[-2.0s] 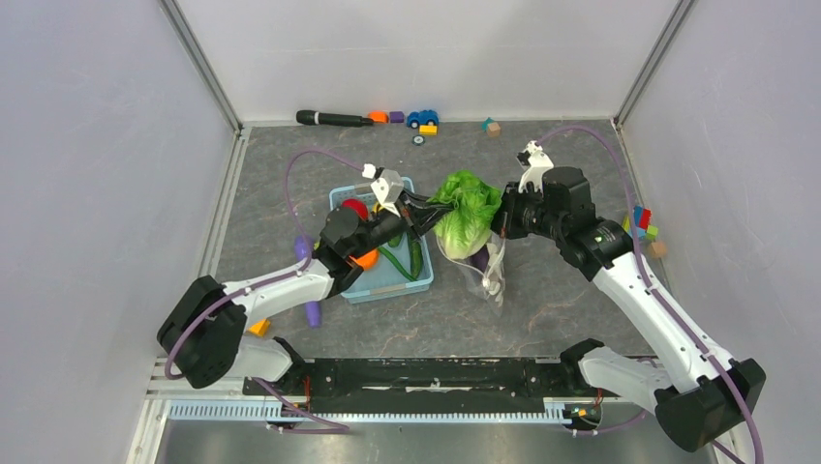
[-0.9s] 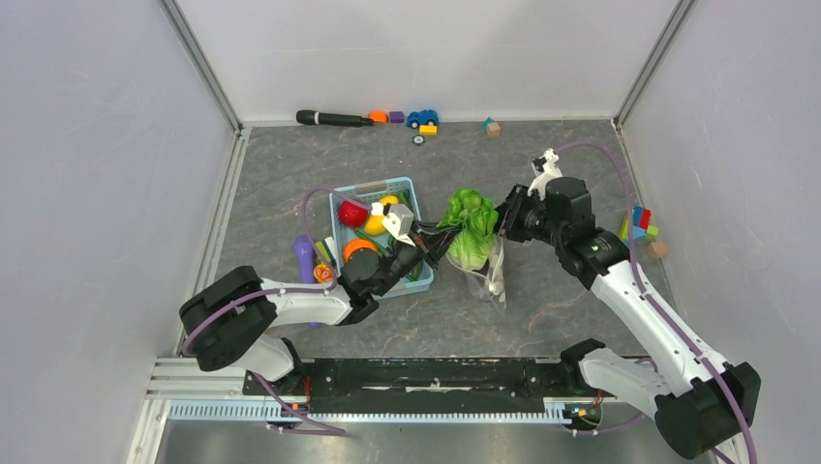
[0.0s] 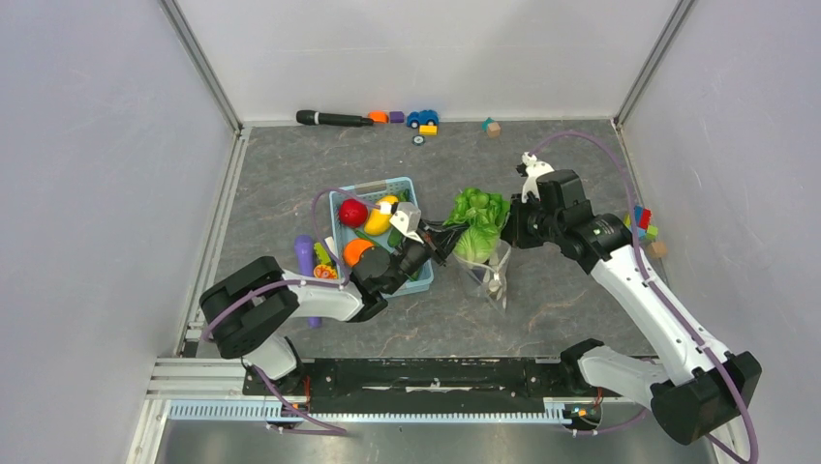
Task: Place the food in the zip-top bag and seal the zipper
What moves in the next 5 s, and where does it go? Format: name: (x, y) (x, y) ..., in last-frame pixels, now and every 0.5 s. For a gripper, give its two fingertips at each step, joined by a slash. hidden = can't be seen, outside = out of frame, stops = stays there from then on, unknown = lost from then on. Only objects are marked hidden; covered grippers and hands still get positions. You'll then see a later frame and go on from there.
green lettuce head: (480, 226) (479, 221) (481, 234) (481, 243) (480, 250) (476, 252) (478, 251) (481, 251) (483, 245) (485, 211) (486, 234)
clear dotted zip-top bag: (486, 270) (486, 267) (494, 254) (493, 258) (490, 262) (484, 259) (487, 259) (489, 257) (492, 250) (495, 212) (490, 231)
dark purple eggplant: (486, 272) (489, 272) (509, 267) (508, 273) (506, 278) (502, 279) (509, 278) (514, 277) (517, 276) hidden (505, 265)
left gripper: (468, 226)/(464, 231) (469, 218)/(466, 224) (476, 229)/(472, 234) (485, 231)/(477, 237) (492, 231)/(481, 239) (485, 236)/(470, 237) (471, 231)/(447, 240) (452, 234)/(434, 236) (454, 231)/(448, 231) (468, 191)/(460, 194) (478, 203)/(472, 203)
right gripper: (504, 237)/(509, 244) (502, 230)/(506, 236) (494, 222)/(497, 227) (496, 225)/(498, 230) (497, 229)/(499, 233) (502, 232)/(505, 236) (504, 230)/(507, 233) (503, 229)/(506, 233) (507, 229)/(510, 233) (540, 226)/(542, 231) (513, 218)/(516, 223)

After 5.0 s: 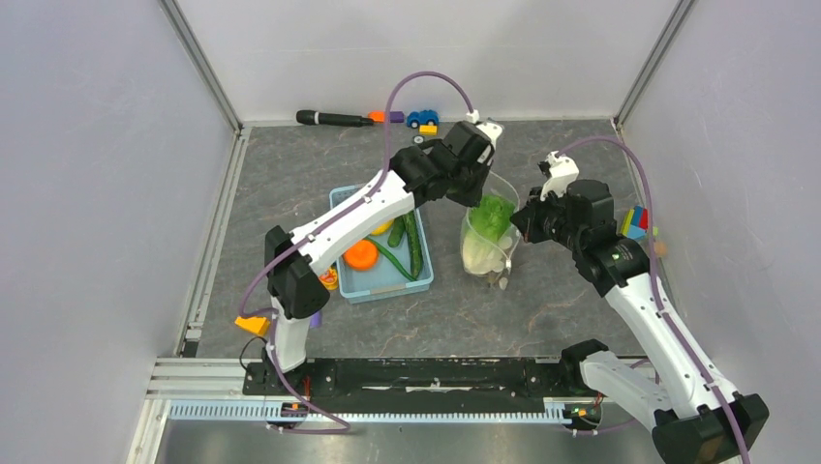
green lettuce head: (486, 235) (489, 241) (490, 243) (492, 244) (495, 246) (497, 247) (497, 247) (496, 249) (477, 254) (465, 257) (468, 261)
clear dotted zip-top bag: (490, 232) (494, 240) (495, 239) (497, 240) (499, 242) (501, 244) (501, 245) (501, 247) (482, 251) (472, 255) (478, 262)
orange fruit: (362, 255) (362, 255) (362, 255) (362, 255) (362, 255) (363, 251) (366, 238) (406, 221) (452, 223) (462, 227) (466, 226)
dark purple eggplant: (505, 265) (518, 265) (525, 263) (529, 263) (532, 263) (534, 263) (536, 263) (535, 264) (510, 267) (495, 272) (498, 279)
left gripper: (478, 204)/(472, 204) (468, 209)/(454, 207) (414, 217)/(392, 214) (388, 244)/(364, 242) (385, 249)/(358, 247) (382, 250)/(355, 248) (382, 240)/(356, 239) (418, 224)/(395, 232) (461, 226)/(438, 240) (472, 230)/(448, 243) (474, 232)/(452, 241)
right gripper: (512, 218)/(514, 223) (508, 216)/(511, 221) (508, 217)/(511, 223) (509, 220)/(511, 225) (512, 221)/(514, 226) (513, 222)/(516, 227) (513, 223)/(516, 228) (507, 225)/(510, 230) (493, 223)/(495, 228) (483, 223)/(486, 227) (481, 226)/(484, 230)

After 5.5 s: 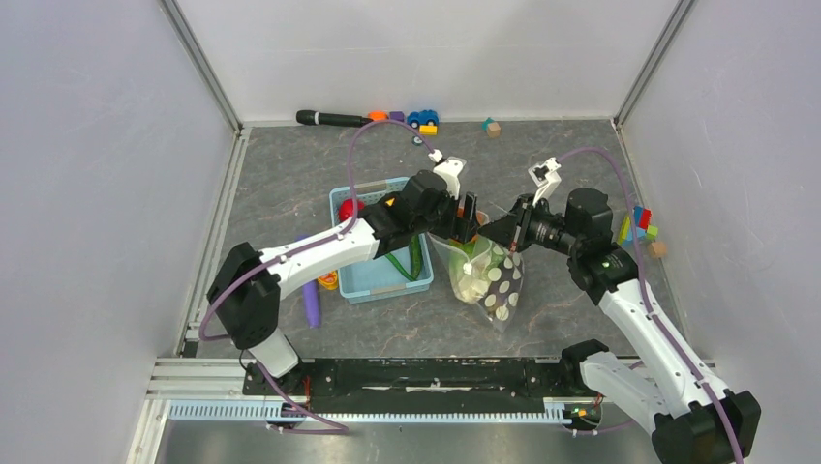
green lettuce head: (471, 265) (471, 272) (470, 268) (463, 263) (463, 258) (467, 250) (464, 232) (471, 229) (472, 231) (472, 228) (480, 226)
clear dotted zip-top bag: (484, 270) (484, 276) (484, 272) (477, 260) (477, 257) (478, 247) (480, 229) stops
orange fruit: (471, 226) (469, 231) (469, 230) (468, 237) (472, 241) (488, 236) (502, 233) (504, 238) (504, 241) (499, 240) (490, 243)
dark purple eggplant: (502, 286) (502, 292) (501, 287) (502, 273) (503, 273) (500, 269) hidden hidden hidden hidden (508, 254)
left gripper: (476, 235)/(457, 240) (473, 242)/(455, 243) (472, 243)/(454, 245) (457, 236)/(437, 242) (436, 241)/(419, 240) (437, 229)/(427, 230) (460, 205)/(454, 209) (477, 204)/(471, 206) (478, 205)/(472, 208) (461, 201)/(456, 203) (455, 201)/(444, 202)
right gripper: (480, 229)/(482, 233) (480, 229)/(483, 233) (480, 229)/(483, 233) (481, 227)/(484, 231) (480, 228)/(483, 232) (504, 223)/(508, 229) (527, 227)/(531, 234) (513, 224)/(522, 236) (512, 204)/(518, 214) (517, 196)/(521, 202) (502, 194)/(505, 199)

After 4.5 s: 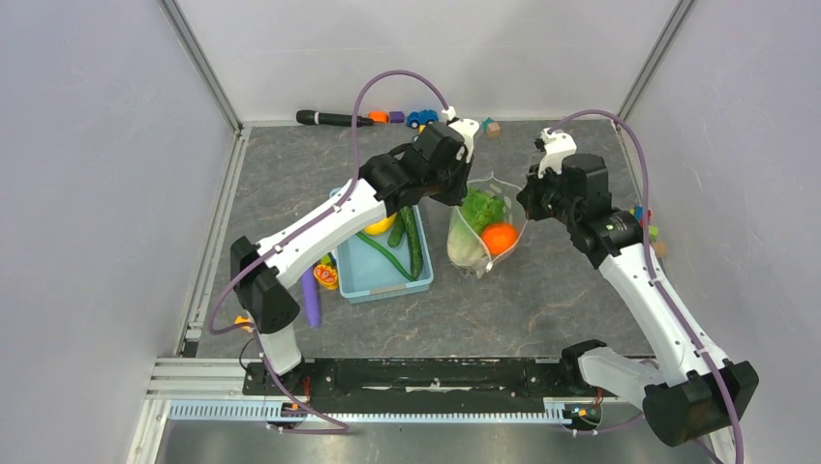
green lettuce head: (472, 228) (480, 226) (484, 228) (485, 228) (485, 228) (484, 230) (483, 232) (484, 235) (484, 238) (487, 238) (494, 241)
clear dotted zip-top bag: (485, 227) (485, 231) (489, 234) (489, 235) (490, 236) (489, 237) (488, 239) stops
orange fruit: (499, 240) (490, 243) (495, 250) (495, 252) (495, 255) (495, 257) (494, 259) (494, 262) (492, 265) (478, 259) (476, 258)
yellow mango: (381, 218) (381, 218) (381, 218) (381, 218) (385, 218) (408, 219) (432, 221) (462, 232) (471, 235) (466, 228) (470, 221)
left gripper: (460, 201)/(455, 203) (454, 201)/(443, 202) (413, 208)/(389, 204) (398, 211)/(376, 209) (396, 214)/(375, 210) (417, 219)/(394, 220) (439, 224)/(415, 230) (466, 238)/(440, 247) (478, 239)/(453, 247) (474, 232)/(451, 238) (478, 224)/(456, 230)
right gripper: (517, 196)/(521, 201) (502, 194)/(505, 199) (502, 196)/(505, 201) (502, 197)/(505, 202) (502, 200)/(505, 205) (500, 201)/(503, 206) (499, 202)/(501, 206) (497, 204)/(499, 208) (493, 206)/(496, 210) (489, 207)/(492, 211) (486, 208)/(489, 211)

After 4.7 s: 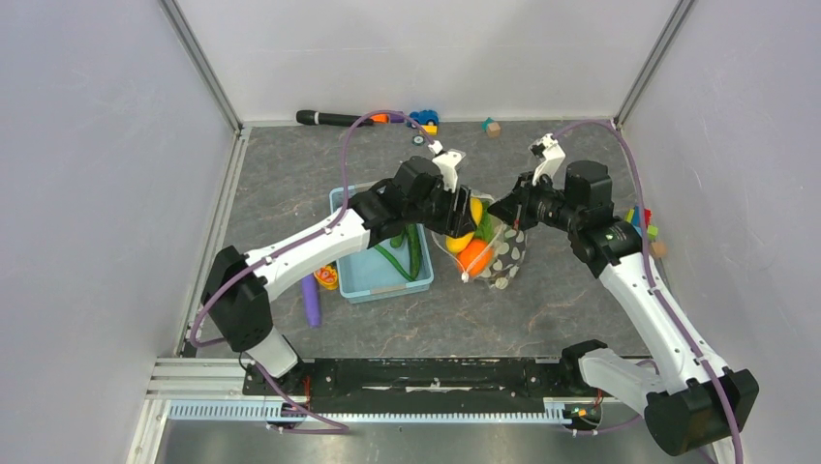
green lettuce head: (488, 238) (497, 242) (502, 246) (498, 248) (485, 236) (474, 232) (471, 233) (471, 235) (476, 235) (476, 234) (475, 228)
orange fruit: (475, 256) (477, 259) (477, 261) (474, 264) (474, 260) (472, 262) (472, 264) (475, 266) (486, 265) (490, 264) (495, 255)
yellow mango: (464, 226) (472, 219) (476, 217) (473, 221) (459, 236) (446, 244) (443, 250) (445, 256) (456, 258) (462, 256) (472, 242)
dark purple eggplant: (508, 259) (515, 259) (518, 260) (513, 262) (508, 256) (501, 254) (499, 254) (500, 254) (510, 253) (508, 247) (503, 233)
left gripper: (473, 229)/(450, 235) (480, 222)/(458, 227) (483, 219)/(462, 225) (481, 223)/(460, 229) (475, 228)/(451, 234) (454, 231)/(429, 237) (438, 240)/(417, 247) (426, 251)/(409, 259) (439, 255)/(428, 258) (446, 244)/(440, 248) (451, 227)/(444, 231)
right gripper: (488, 208)/(490, 211) (486, 208)/(488, 211) (484, 207)/(487, 211) (483, 207)/(485, 210) (483, 204)/(486, 208) (483, 205)/(485, 209) (482, 206)/(484, 210) (481, 208)/(484, 211) (481, 208)/(483, 211) (488, 207)/(493, 213) (506, 208)/(518, 219)

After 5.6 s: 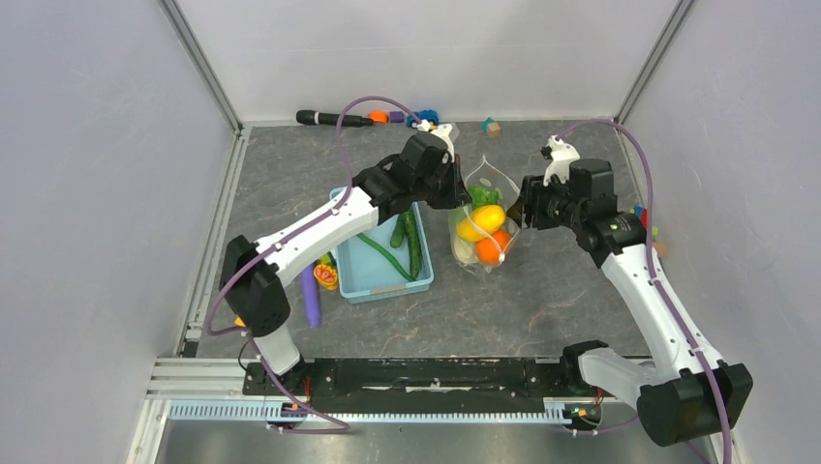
green lettuce head: (475, 224) (477, 226) (480, 228) (482, 230) (485, 232) (489, 234) (492, 234) stops
clear dotted zip-top bag: (484, 220) (489, 220) (495, 220) (497, 226) (499, 231) (501, 237) stops
orange fruit: (493, 247) (503, 244) (515, 242) (518, 245) (520, 248) (524, 248) stops
yellow mango: (481, 223) (488, 222) (497, 222) (497, 233) (497, 244) (500, 255) (504, 258) (496, 256) stops
left gripper: (467, 203)/(460, 206) (473, 206)/(467, 209) (481, 211)/(474, 213) (480, 214)/(468, 213) (478, 217)/(461, 213) (472, 221)/(450, 215) (423, 226)/(400, 223) (384, 220)/(359, 221) (376, 212)/(348, 215) stops
right gripper: (508, 213)/(520, 226) (524, 209)/(532, 219) (536, 203)/(540, 209) (532, 205)/(536, 211) (527, 207)/(531, 213) (522, 209)/(526, 214) stops

